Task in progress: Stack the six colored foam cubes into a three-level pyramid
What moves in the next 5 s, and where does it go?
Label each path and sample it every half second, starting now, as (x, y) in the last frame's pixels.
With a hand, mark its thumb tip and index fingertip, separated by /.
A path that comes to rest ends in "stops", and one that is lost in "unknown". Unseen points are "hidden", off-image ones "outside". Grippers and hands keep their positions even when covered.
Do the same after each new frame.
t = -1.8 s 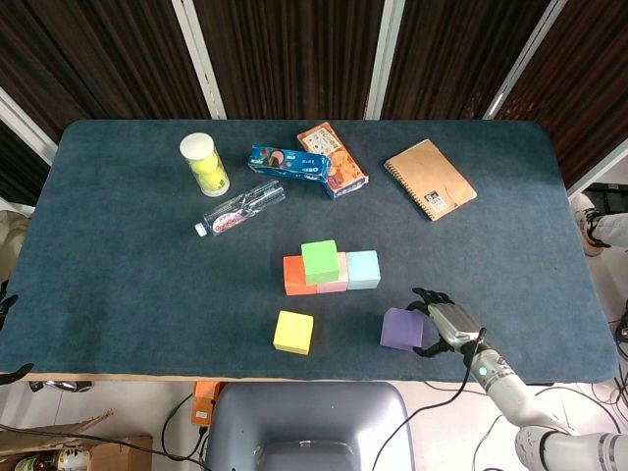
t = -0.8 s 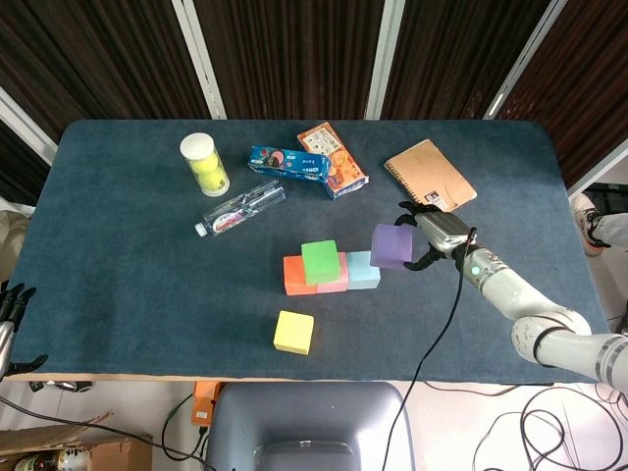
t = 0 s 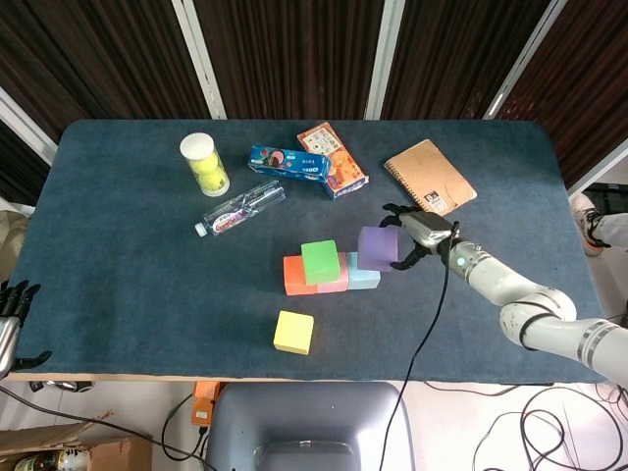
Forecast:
purple foam cube: (378, 249) (365, 255) (359, 259) (359, 254) (358, 251) (358, 251) (358, 251) (358, 251) (357, 250) (360, 248) (366, 252)
right robot hand: (391, 264)/(381, 227) (378, 270)/(366, 233) (372, 274)/(359, 236) (371, 269)/(356, 231) (375, 266)/(361, 221) (384, 264)/(378, 211) (385, 265)/(382, 213) (374, 271)/(370, 220) (367, 268)/(365, 226) (368, 265)/(366, 225) (373, 268)/(371, 229)

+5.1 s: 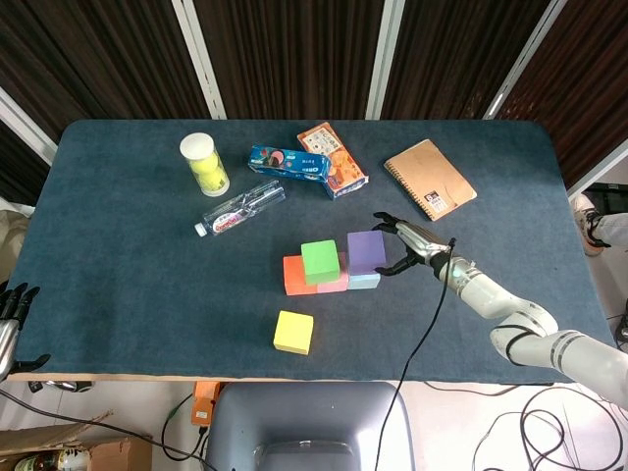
purple foam cube: (367, 253) (361, 257) (357, 259) (356, 257) stops
right robot hand: (375, 269)/(372, 230) (370, 273)/(366, 233) (367, 274)/(362, 235) (364, 273)/(360, 234) (363, 273)/(359, 234) (361, 274)/(357, 235) (362, 272)/(353, 231) (363, 275)/(352, 230) (369, 277)/(358, 230) (377, 270)/(368, 224) (385, 265)/(380, 228)

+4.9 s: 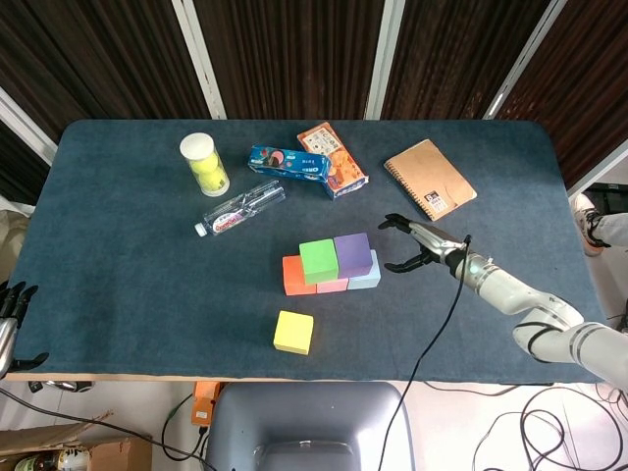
left robot hand: (48, 354)/(37, 287) (47, 354)/(35, 287) (47, 356)/(36, 288) (50, 355)/(39, 287) (49, 354)/(38, 287) (47, 355)/(36, 287) (46, 355)/(35, 287) (46, 355)/(35, 287) (46, 355)/(34, 287) (42, 357)/(29, 288) (37, 360)/(24, 291)
right robot hand: (385, 265)/(379, 227) (388, 264)/(384, 234) (401, 265)/(398, 238) (387, 261)/(386, 242) (376, 267)/(374, 252) (372, 273)/(371, 255) (369, 278)/(369, 257) (370, 280)/(369, 259) (383, 284)/(378, 256) (404, 311)/(395, 266) (407, 350)/(398, 287)

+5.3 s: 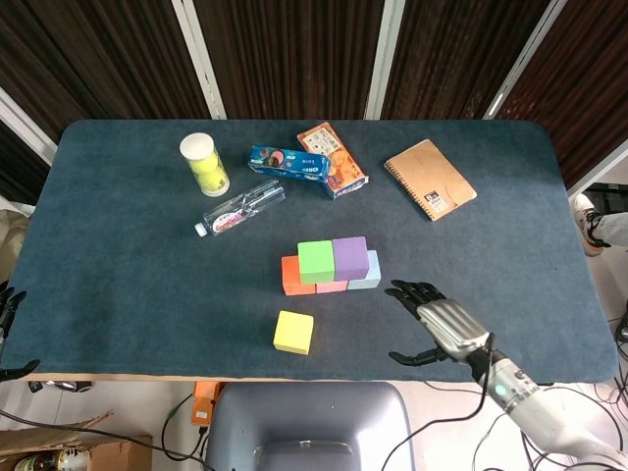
yellow foam cube: (293, 333) (293, 333) (293, 333) (293, 333) (293, 333) (293, 333) (293, 333) (293, 333) (293, 334) (299, 336) (311, 316)
right robot hand: (390, 354)/(385, 290) (351, 362)/(344, 301) (332, 364)/(323, 305) (322, 362)/(314, 305) (315, 359)/(310, 303) (309, 357)/(306, 302) (302, 357)/(300, 304) (300, 356)/(299, 306) (302, 354)/(300, 311) (313, 356)/(302, 313) (327, 335)/(313, 292)

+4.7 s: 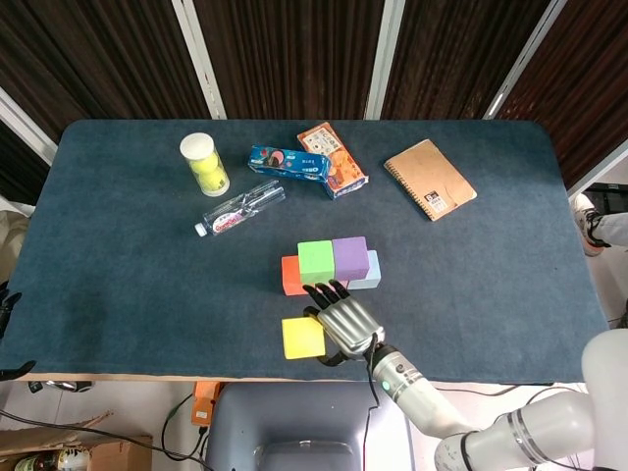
yellow foam cube: (303, 338) (316, 301) (326, 264) (335, 239) (347, 242) (348, 245) (345, 246) stops
left robot hand: (35, 362)/(21, 293) (40, 360)/(27, 293) (42, 358)/(30, 291) (43, 356)/(32, 289) stops
right robot hand: (319, 357)/(305, 314) (333, 320)/(317, 277) (342, 283)/(328, 239) (349, 258)/(338, 215) (361, 259)/(349, 217) (362, 261)/(350, 221) (357, 263)/(347, 223) (356, 263)/(344, 223) (354, 260)/(343, 221) stops

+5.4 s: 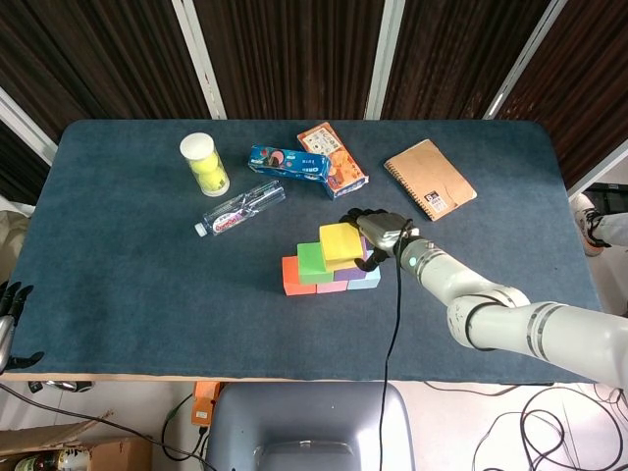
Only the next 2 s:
left robot hand: (43, 353)/(32, 287) (42, 353)/(31, 287) (42, 351)/(30, 284) (43, 350)/(23, 282) (64, 370)/(46, 303)
right robot hand: (355, 260)/(339, 221) (356, 263)/(339, 220) (360, 262)/(344, 212) (425, 261)/(416, 201) (497, 322)/(498, 263)

